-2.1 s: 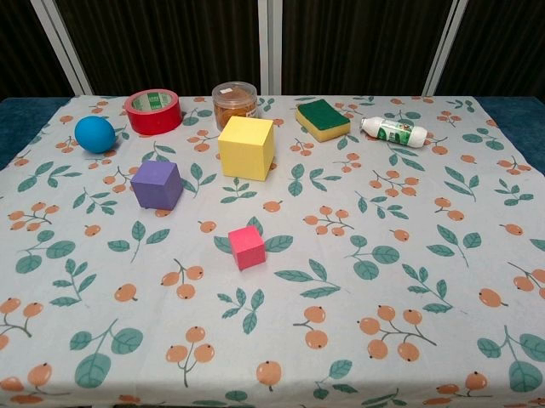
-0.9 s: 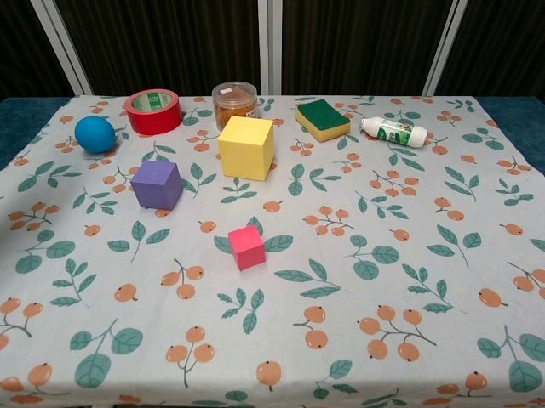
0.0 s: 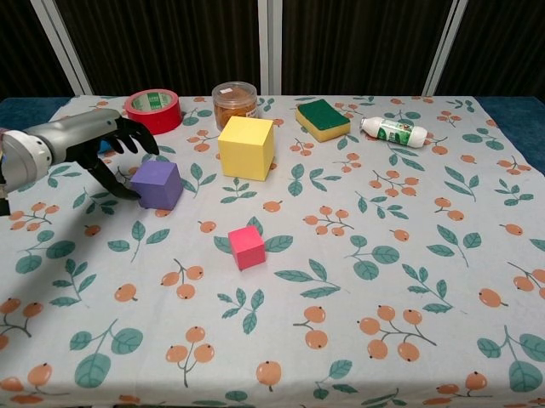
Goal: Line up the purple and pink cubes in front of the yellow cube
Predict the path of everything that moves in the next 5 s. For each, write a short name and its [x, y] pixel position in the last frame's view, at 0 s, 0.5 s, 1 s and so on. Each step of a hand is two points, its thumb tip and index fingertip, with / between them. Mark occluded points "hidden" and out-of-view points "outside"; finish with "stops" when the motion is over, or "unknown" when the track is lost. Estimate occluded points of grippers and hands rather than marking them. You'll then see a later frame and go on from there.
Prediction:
purple cube: [157, 184] [161, 178] [208, 184] [225, 186] [225, 189] [225, 189] [225, 189] [225, 188] [229, 182] [233, 176] [234, 176]
five-fingered robot hand: [139, 197]/[158, 153] [153, 191]/[160, 157] [199, 199]/[208, 162] [218, 200]/[226, 164] [216, 202]/[230, 161] [219, 195]/[244, 128] [226, 201]/[273, 111] [221, 205]/[278, 129] [224, 196]/[282, 123] [230, 189]/[285, 117] [226, 190]/[281, 115]

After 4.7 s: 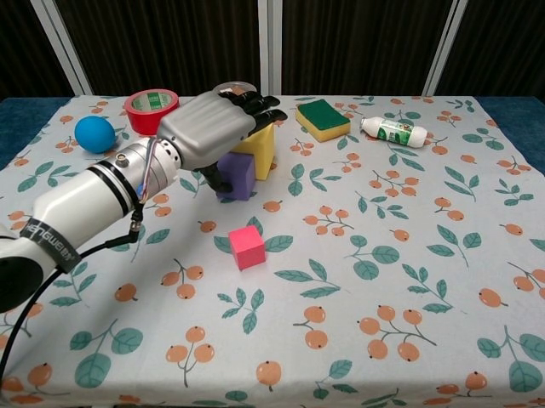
pink cube: [247, 247] [247, 247] [247, 247] [247, 247] [247, 247] [247, 247] [247, 247] [247, 247] [245, 246] [243, 234] [243, 208]
five-fingered robot hand: [231, 189]/[286, 116] [222, 190]/[277, 115] [214, 181]/[268, 107] [213, 173]/[268, 102] [217, 171]/[270, 99] [212, 173]/[261, 95] [205, 222]/[263, 160] [213, 256]/[267, 219] [225, 256]/[263, 232] [230, 243]/[256, 225] [231, 216]/[255, 200]

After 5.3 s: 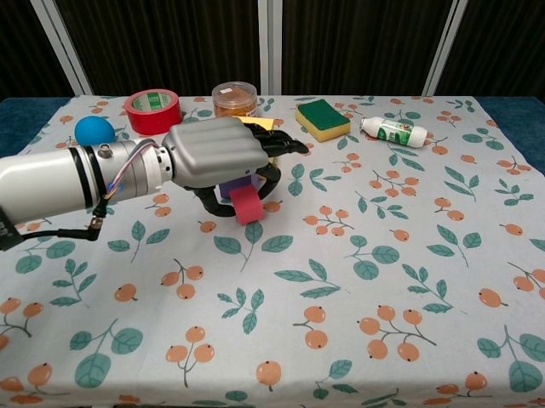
pink cube: [247, 204] [238, 202] [238, 202] [238, 202] [238, 202] [238, 201] [236, 199] [236, 196] stops
five-fingered robot hand: [235, 212]/[259, 197] [227, 210]/[251, 196] [226, 210]/[263, 189] [237, 201]/[291, 151] [261, 212]/[324, 134] [249, 217]/[315, 150] [238, 214]/[307, 151] [235, 210]/[304, 147] [238, 209]/[307, 148] [230, 202]/[292, 130] [214, 186]/[267, 97]

